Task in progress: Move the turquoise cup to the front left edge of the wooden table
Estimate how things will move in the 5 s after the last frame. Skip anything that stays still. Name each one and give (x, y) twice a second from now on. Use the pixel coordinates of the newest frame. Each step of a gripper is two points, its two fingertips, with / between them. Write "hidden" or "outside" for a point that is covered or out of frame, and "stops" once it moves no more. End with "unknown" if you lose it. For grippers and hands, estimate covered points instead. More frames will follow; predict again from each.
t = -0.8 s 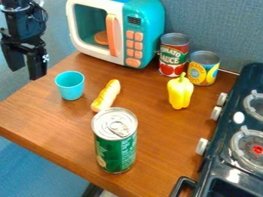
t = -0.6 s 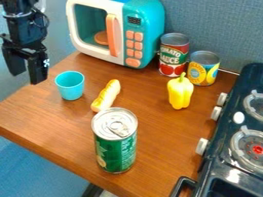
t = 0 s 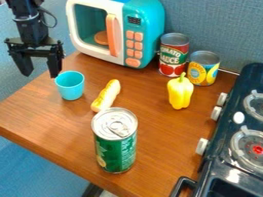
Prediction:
turquoise cup: (70, 85) (70, 85) (70, 85) (70, 85) (70, 85) (71, 87) (76, 85) (43, 81) (21, 103) (21, 108) (24, 110)
black robot gripper: (28, 75)/(54, 77) (30, 74)/(60, 73) (34, 78)/(64, 77) (36, 84)/(65, 83) (40, 90)/(69, 89) (51, 92)/(64, 91) (58, 87)/(65, 86) (27, 81)/(34, 81) (6, 97)/(12, 100) (7, 103)/(14, 106) (6, 97)/(21, 102)

